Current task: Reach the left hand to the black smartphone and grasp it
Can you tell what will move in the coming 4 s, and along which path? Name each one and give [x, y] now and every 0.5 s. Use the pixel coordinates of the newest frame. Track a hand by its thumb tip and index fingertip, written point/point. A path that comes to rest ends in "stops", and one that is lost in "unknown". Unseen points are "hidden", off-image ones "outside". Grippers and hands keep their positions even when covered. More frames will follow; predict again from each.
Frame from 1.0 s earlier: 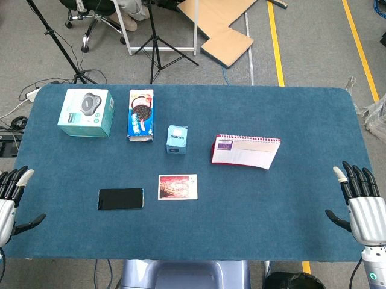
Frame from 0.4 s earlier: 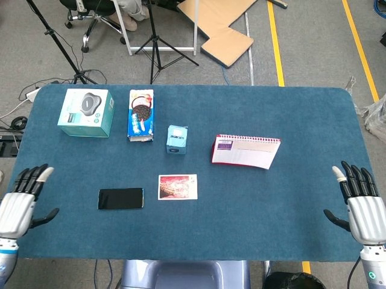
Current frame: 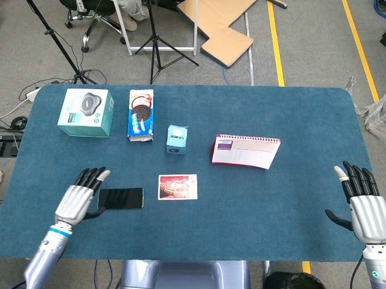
smartphone with light blue case: [121, 199] [121, 199] [121, 199] [121, 197] [120, 195] [119, 198] [119, 193] stops
left hand: [104, 208]/[109, 172] [117, 210]/[125, 175] [120, 210]/[126, 176] [122, 207]/[128, 178] [118, 205]/[128, 182] [118, 204]/[130, 189] [119, 193]/[128, 172] [95, 192]/[96, 159] [60, 198]/[55, 160]

